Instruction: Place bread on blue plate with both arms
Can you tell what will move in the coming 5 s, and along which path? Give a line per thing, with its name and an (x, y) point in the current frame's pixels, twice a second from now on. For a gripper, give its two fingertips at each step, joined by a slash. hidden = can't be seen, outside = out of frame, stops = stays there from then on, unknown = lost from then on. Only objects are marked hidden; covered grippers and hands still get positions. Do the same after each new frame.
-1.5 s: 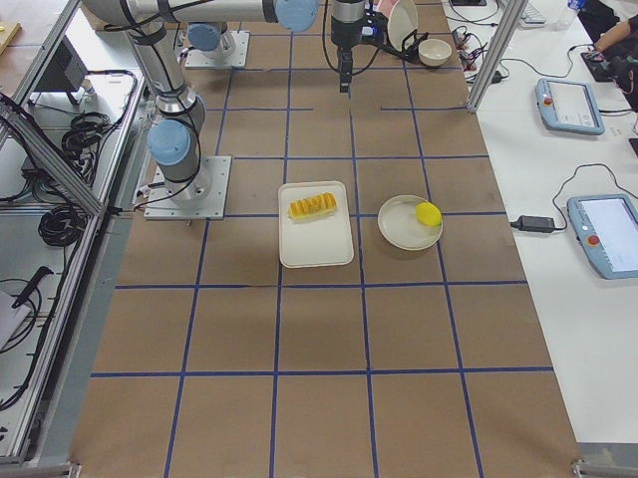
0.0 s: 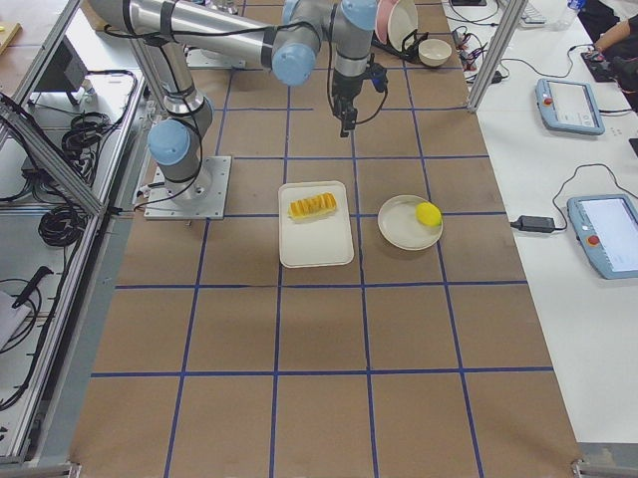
yellow ridged bread: (312, 206) (312, 206) (312, 206) (312, 206) (312, 201) (312, 192) (316, 162) (321, 136) (325, 113) (329, 90) (337, 82)
blue plate: hidden hidden (360, 18) (359, 17) (357, 13) (354, 8) (339, 7) (336, 23) (341, 52) (346, 81) (347, 97)
left gripper: (344, 137)/(344, 127) (335, 171)/(335, 161) (327, 204)/(325, 194) (321, 216)/(319, 204) (319, 209)/(317, 198) (318, 196)/(317, 188) (322, 166)/(321, 159) (325, 141)/(325, 133) (330, 119)/(329, 111) (334, 96)/(333, 88) (341, 88)/(340, 80)
right gripper: outside outside (367, 7)/(371, 5) (366, 7)/(369, 5) outside outside outside outside outside (348, 78)/(348, 74) (348, 79)/(348, 74)

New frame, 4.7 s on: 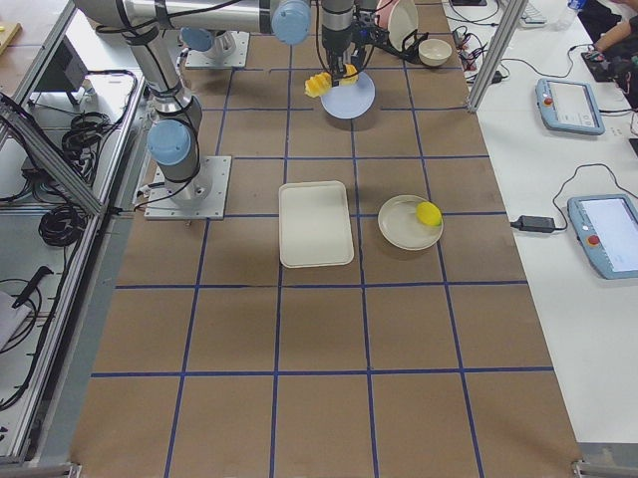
yellow ridged bread: (331, 80) (341, 84) (352, 89) (362, 93) (360, 98) (356, 100) (352, 102) stops
left gripper: (336, 86)/(335, 78) (346, 90)/(345, 82) (355, 93)/(354, 86) (365, 97)/(364, 90) (362, 102)/(361, 95) (363, 102)/(362, 95) (364, 101)/(363, 93) (366, 101)/(365, 92) (364, 98)/(364, 89) (362, 95)/(362, 86) (353, 85)/(353, 77)
right gripper: (348, 78)/(348, 74) (348, 79)/(348, 75) (349, 81)/(349, 76) (349, 83)/(349, 77) (349, 65)/(349, 59) outside outside outside outside outside outside

